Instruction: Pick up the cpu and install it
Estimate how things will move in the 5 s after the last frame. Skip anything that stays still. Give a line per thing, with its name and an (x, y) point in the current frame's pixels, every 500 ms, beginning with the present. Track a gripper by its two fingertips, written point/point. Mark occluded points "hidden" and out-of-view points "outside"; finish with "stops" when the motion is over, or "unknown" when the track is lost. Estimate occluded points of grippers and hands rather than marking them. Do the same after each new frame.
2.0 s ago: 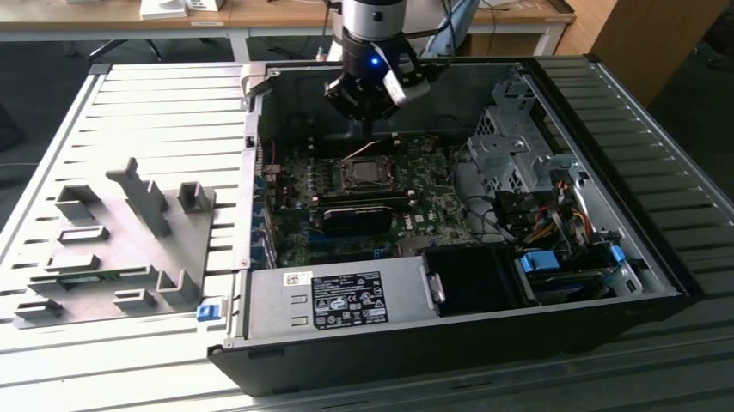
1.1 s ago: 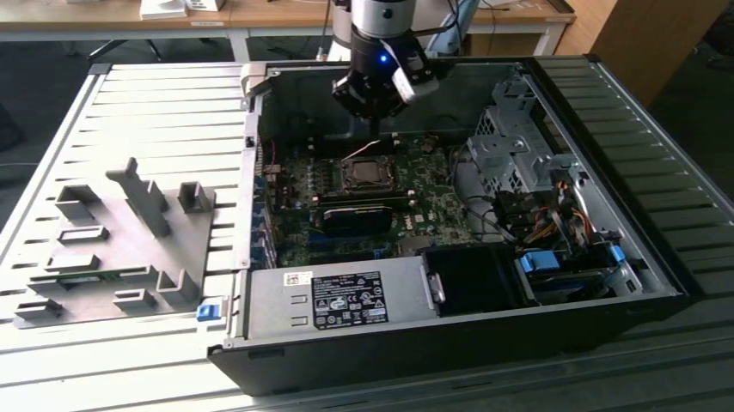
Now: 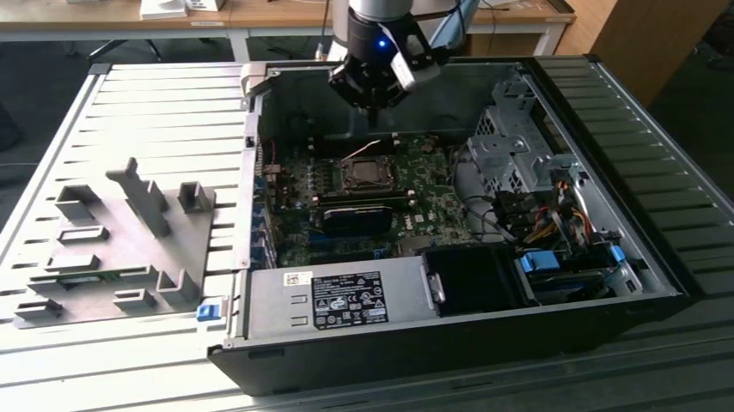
gripper: (372, 133)/(371, 133) (365, 132)/(365, 132) (351, 130)/(351, 130) (332, 127)/(331, 127) (316, 125)/(316, 125) (309, 124)/(308, 124) (309, 124)/(308, 124) (308, 124)/(308, 124) (309, 123)/(308, 123) stops

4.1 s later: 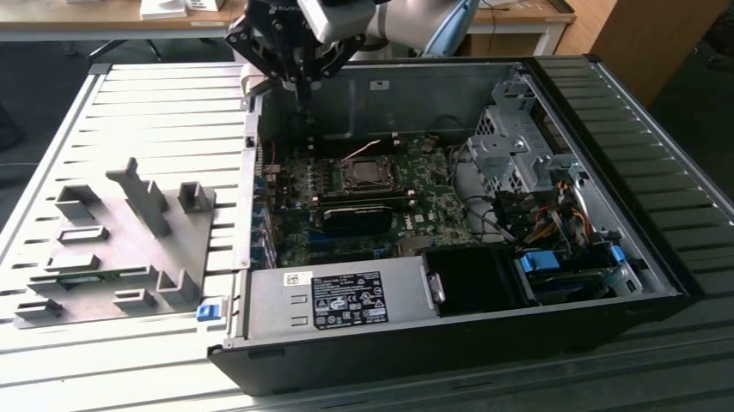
gripper: (309, 123)/(308, 123) (310, 118)/(309, 118) (310, 119)/(309, 119) (310, 122)/(310, 122) (312, 121)/(312, 121) (314, 124)/(314, 124) (318, 125)/(317, 125) (319, 126)/(319, 127) stops

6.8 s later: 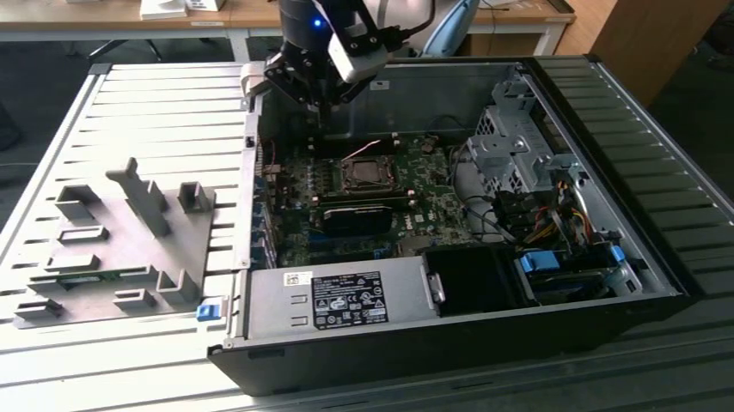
gripper: (327, 136)/(327, 136) (328, 139)/(327, 139) (328, 140)/(328, 140) (329, 139)/(329, 139) (329, 141)/(329, 141) (330, 142)/(330, 142) (331, 141)/(331, 141) (333, 143)/(332, 143) (334, 146)/(334, 146) stops

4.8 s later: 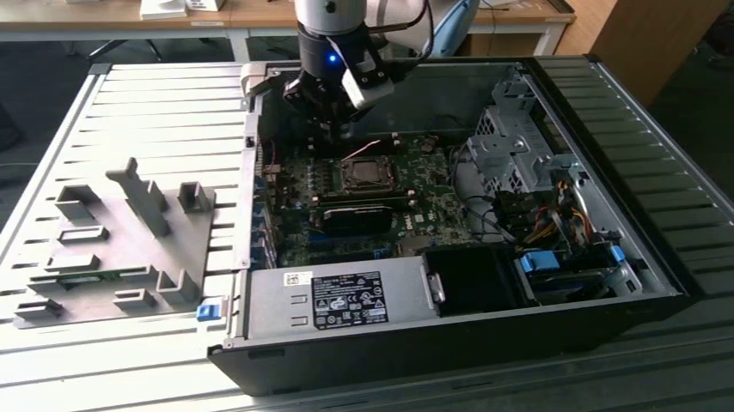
gripper: (337, 149)/(337, 149) (340, 150)/(340, 150) (342, 150)/(342, 150) (345, 151)/(345, 151) (348, 153)/(348, 153) (350, 154)/(350, 154) stops

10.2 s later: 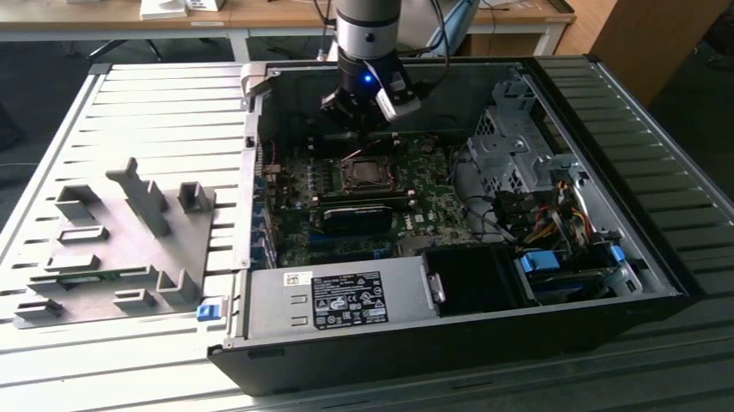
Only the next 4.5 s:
gripper: (362, 153)/(362, 153) (363, 153)/(363, 153) (364, 154)/(364, 154) (365, 154)/(365, 154) (366, 154)/(366, 154) (367, 154)/(367, 154) (375, 155)/(374, 155) (375, 147)/(375, 147) stops

